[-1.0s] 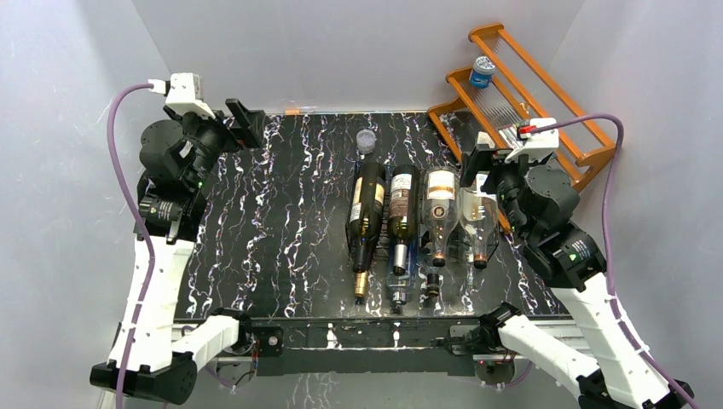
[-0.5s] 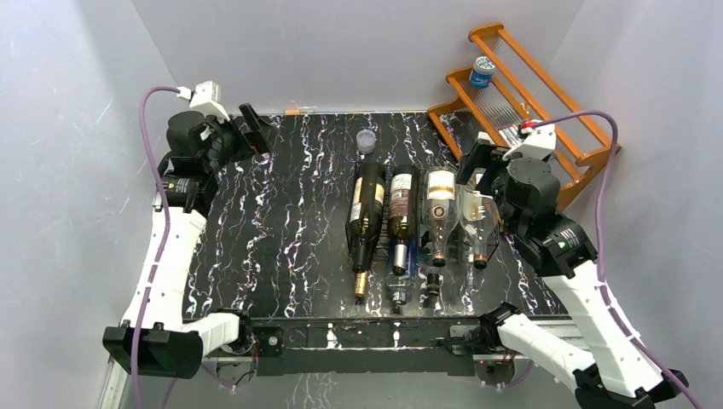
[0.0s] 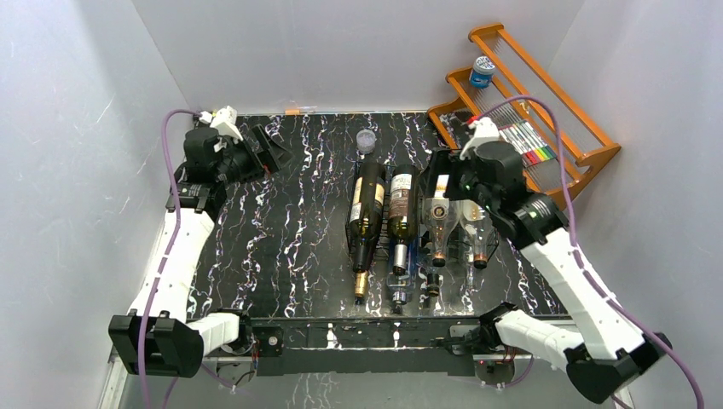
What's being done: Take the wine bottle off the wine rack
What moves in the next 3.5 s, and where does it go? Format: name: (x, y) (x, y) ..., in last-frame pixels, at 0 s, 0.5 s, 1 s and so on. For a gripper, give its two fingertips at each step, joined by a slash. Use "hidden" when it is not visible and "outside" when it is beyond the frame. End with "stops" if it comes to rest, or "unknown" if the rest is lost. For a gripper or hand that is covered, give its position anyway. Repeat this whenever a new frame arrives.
dark wine bottle with cream label: (366, 208) (366, 208) (365, 208) (364, 209) (364, 208) (369, 202) (375, 195) (380, 190)
robot's left gripper: (266, 164)/(292, 153) (297, 183)/(320, 176) (287, 190)/(312, 185) (279, 196)/(307, 194) (279, 196)/(308, 196) (285, 186)/(312, 187) (296, 192)/(318, 204) (330, 190)/(349, 223)
robot's right gripper: (419, 177)/(452, 176) (370, 179)/(401, 179) (358, 184)/(390, 192) (355, 197)/(385, 203) (356, 197)/(385, 203) (367, 180)/(392, 193) (372, 172)/(392, 189) (374, 168)/(390, 189)

